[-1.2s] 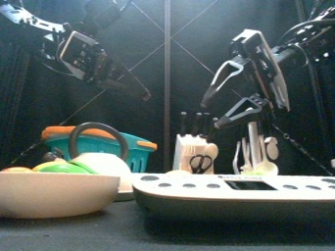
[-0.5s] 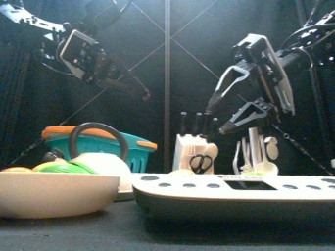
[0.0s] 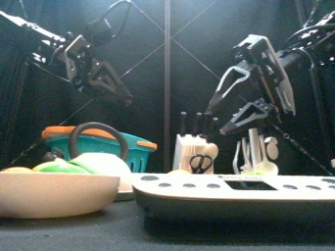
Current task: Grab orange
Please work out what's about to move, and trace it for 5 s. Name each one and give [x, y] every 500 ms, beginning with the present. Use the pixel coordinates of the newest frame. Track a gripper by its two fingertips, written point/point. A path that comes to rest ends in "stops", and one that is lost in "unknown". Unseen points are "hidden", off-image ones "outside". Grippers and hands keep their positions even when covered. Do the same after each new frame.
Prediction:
orange toy fruit: hidden hidden hidden hidden hidden hidden hidden hidden [115, 112] [128, 86] [135, 72]
teal basket with orange handles: [98, 152] [98, 152] [98, 152] [94, 152] [89, 152] [84, 152] stops
robot's left gripper: [132, 103]/[133, 95] [104, 121]/[104, 115] [96, 155]/[90, 154] [82, 165]/[68, 164] [75, 179]/[62, 179] [82, 176]/[69, 177] [100, 165]/[90, 166] [117, 140]/[114, 141] [121, 104]/[124, 102] [137, 79]/[141, 64] [141, 87]/[150, 66]
robot's right gripper: [211, 103]/[226, 129] [211, 107]/[227, 132] [213, 114]/[229, 139] [214, 120]/[230, 143] [215, 124]/[231, 147] [216, 126]/[232, 148] [218, 129]/[235, 151] [219, 129]/[236, 151] [219, 128]/[235, 151] [224, 102]/[231, 127] [243, 65]/[240, 94]

